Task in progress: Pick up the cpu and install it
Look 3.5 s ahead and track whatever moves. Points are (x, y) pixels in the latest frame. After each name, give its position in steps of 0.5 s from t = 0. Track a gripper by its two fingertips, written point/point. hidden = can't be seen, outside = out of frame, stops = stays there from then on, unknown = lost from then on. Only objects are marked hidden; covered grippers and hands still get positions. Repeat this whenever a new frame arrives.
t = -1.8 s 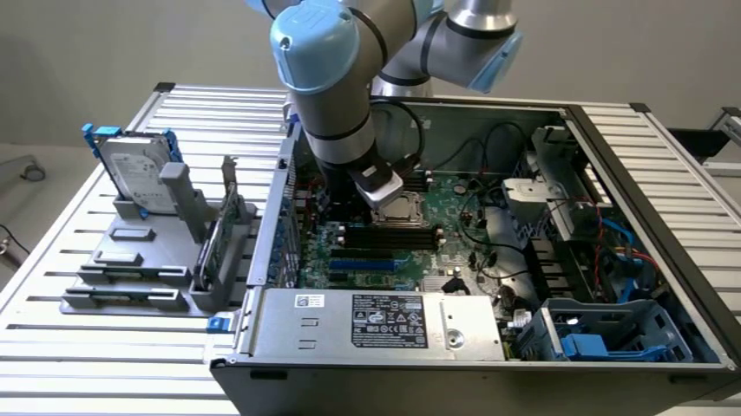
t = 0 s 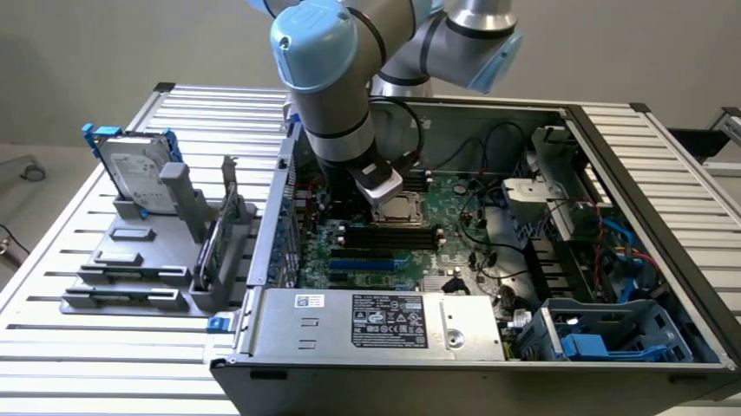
gripper: (367, 219)/(367, 218) (367, 219)/(368, 219) (367, 220)/(368, 220) (367, 219)/(367, 218) (367, 211)/(368, 211) (367, 202)/(368, 201) (368, 191)/(368, 191) (368, 184)/(368, 183)

